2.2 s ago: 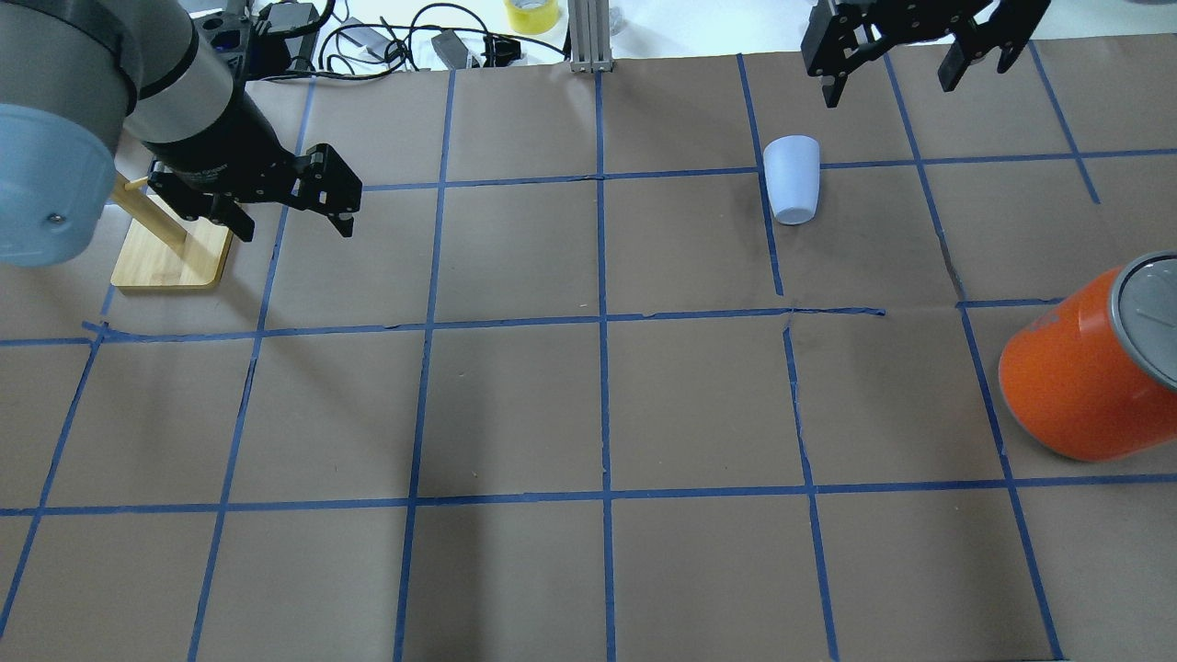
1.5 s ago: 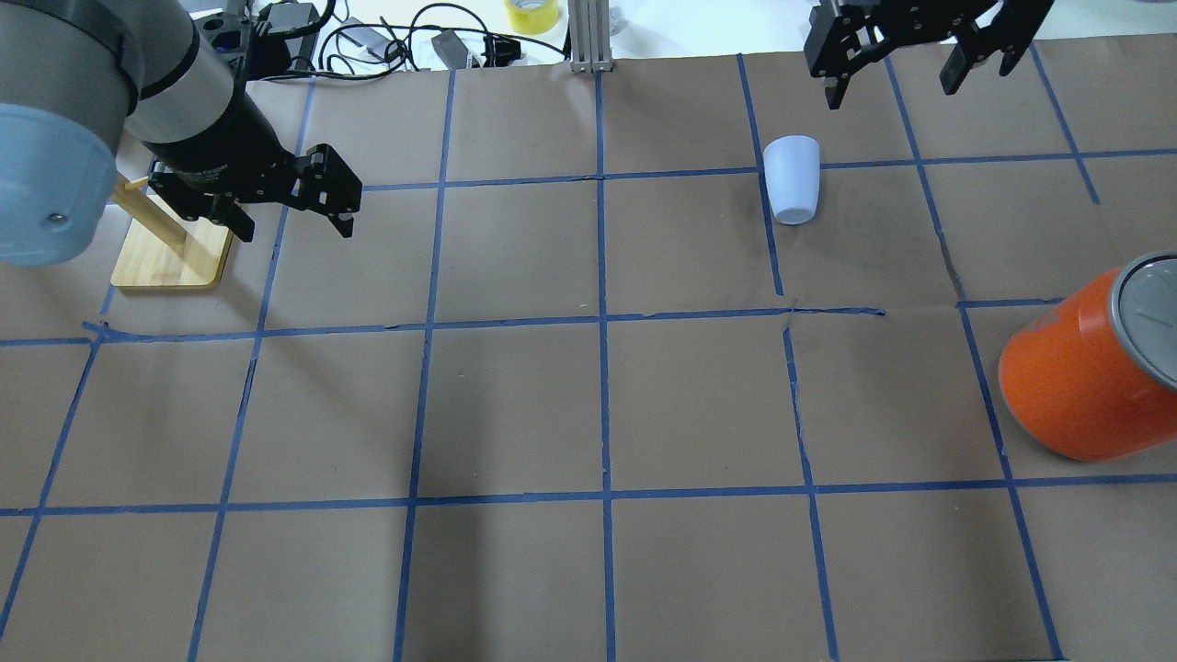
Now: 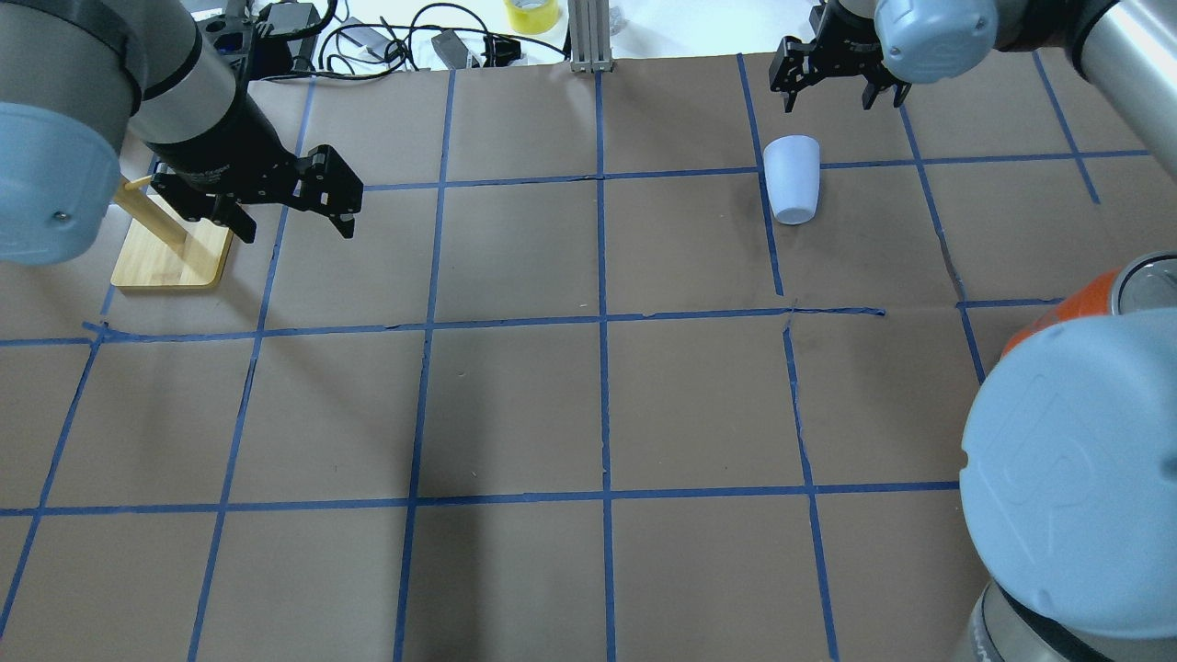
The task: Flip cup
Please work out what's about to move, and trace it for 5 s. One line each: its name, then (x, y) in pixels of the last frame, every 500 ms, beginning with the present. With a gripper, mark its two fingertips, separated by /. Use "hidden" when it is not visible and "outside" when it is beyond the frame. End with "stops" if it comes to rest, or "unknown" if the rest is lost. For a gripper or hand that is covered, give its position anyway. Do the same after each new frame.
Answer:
pale blue cup: (791, 178) (791, 178) (791, 178) (791, 178) (791, 178) (791, 178) (760, 172) (663, 191) (587, 208) hidden hidden
robot's left gripper: (257, 235)/(348, 230) (257, 236)/(347, 230) (255, 236)/(346, 231) (257, 236)/(347, 231) (257, 235)/(347, 230) (257, 233)/(347, 228) (257, 233)/(347, 228) (250, 225)/(340, 220) (239, 219)/(329, 213) stops
robot's right gripper: (791, 107)/(863, 104) (780, 118)/(848, 117) (774, 131)/(839, 131) (769, 152)/(831, 151) (764, 168)/(824, 166) (766, 174)/(819, 172) (737, 165)/(789, 159) (627, 186)/(677, 169) (542, 219)/(585, 188) (529, 275)/(562, 233) (520, 297)/(537, 248)

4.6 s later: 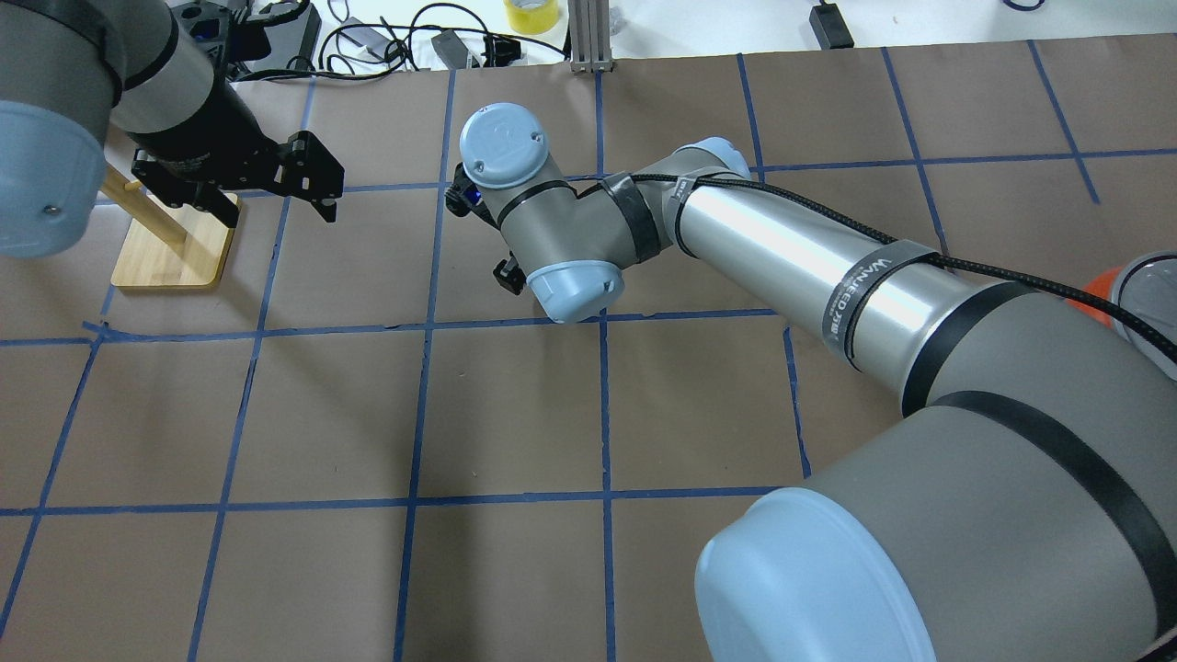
robot's left gripper: (240, 220)/(330, 214) (240, 220)/(330, 214) (240, 221)/(330, 214) (241, 221)/(330, 215) (243, 222)/(332, 216) (242, 222)/(331, 216) (241, 223)/(330, 216) (242, 224)/(331, 218) (242, 223)/(331, 217) (245, 227)/(334, 220) (318, 236)/(394, 221)
robot's right gripper: (530, 279)/(561, 236) (518, 299)/(533, 249) (527, 306)/(530, 254) (536, 311)/(537, 260) (537, 314)/(538, 264) (537, 318)/(538, 267) (539, 318)/(540, 268) (537, 321)/(538, 266) (536, 305)/(538, 243) (565, 248)/(574, 181) (659, 190)/(692, 124)

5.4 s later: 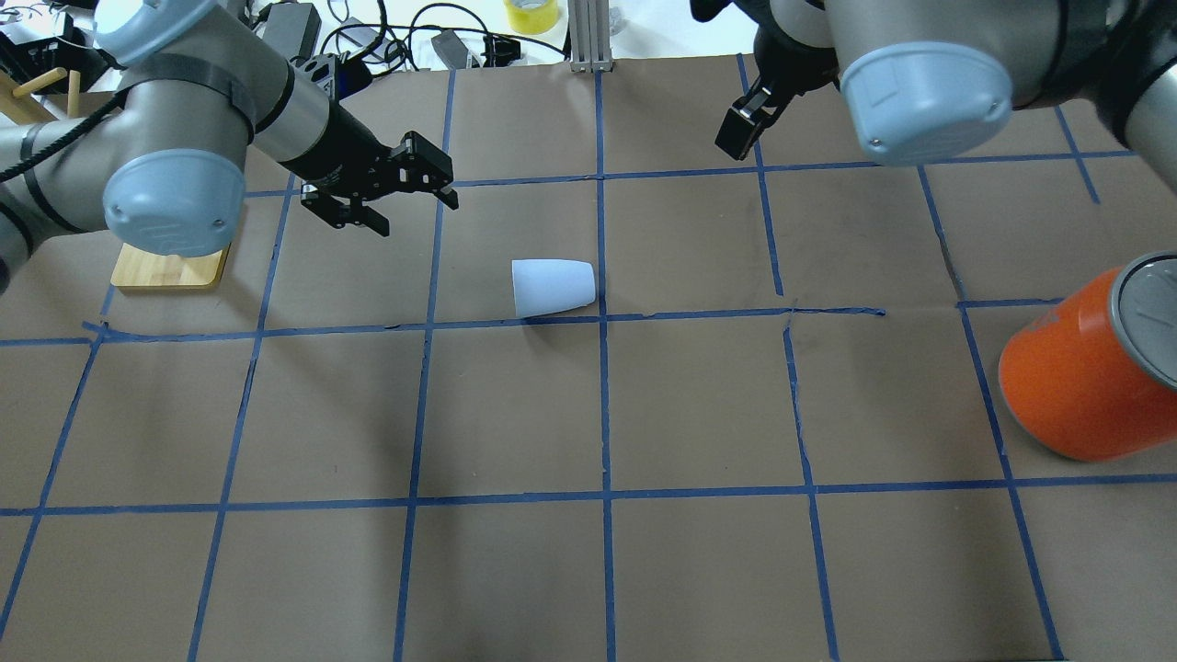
pale blue cup: (554, 287) (554, 287) (554, 287) (554, 286) (555, 284) (527, 255) (468, 218) (384, 180) (350, 202) (352, 221) (353, 224)
robot's left gripper: (388, 229)/(451, 203) (443, 253)/(498, 225) (488, 272)/(539, 243) (504, 280)/(552, 254) (529, 270)/(552, 254) (533, 235)/(538, 231) (490, 176)/(493, 174) (399, 152)/(403, 153) (366, 176)/(370, 176) (371, 196)/(374, 196) (367, 203)/(378, 204)
robot's right gripper: (736, 152)/(791, 93) (785, 148)/(860, 103) (808, 140)/(903, 114) (810, 126)/(913, 116) (806, 132)/(910, 129) (813, 137)/(918, 138) (813, 147)/(917, 148) stops

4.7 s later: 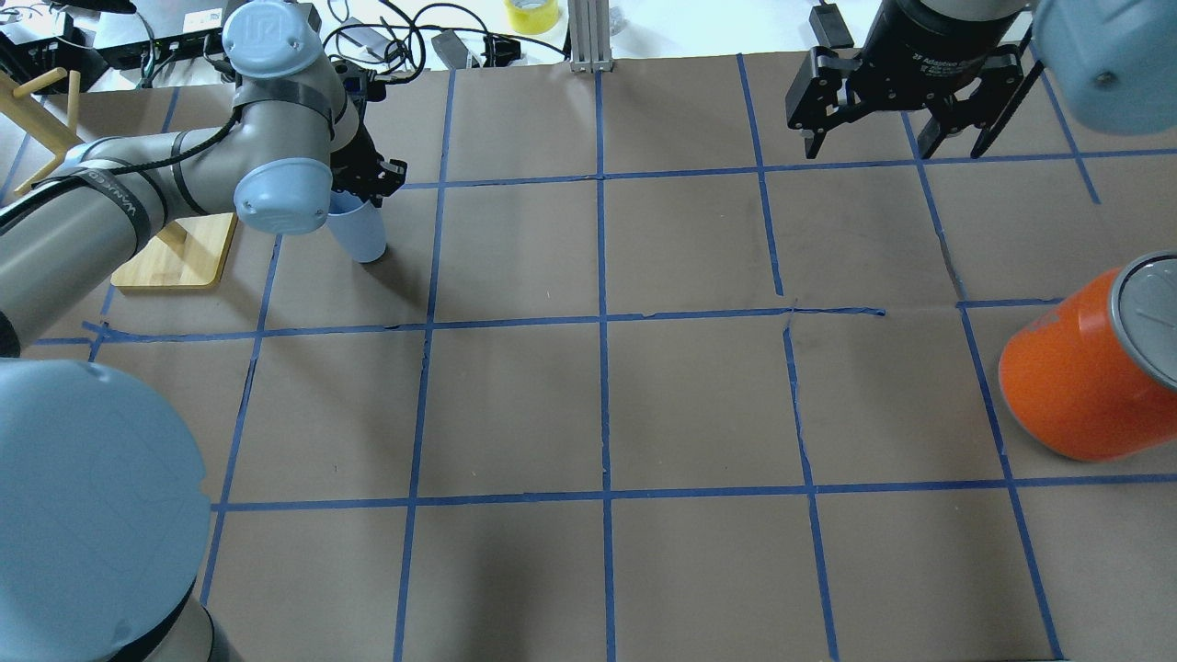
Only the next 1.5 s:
robot's left gripper: (370, 199)/(376, 200) (353, 201)/(385, 203) (300, 180)/(373, 184) (233, 176)/(325, 176)

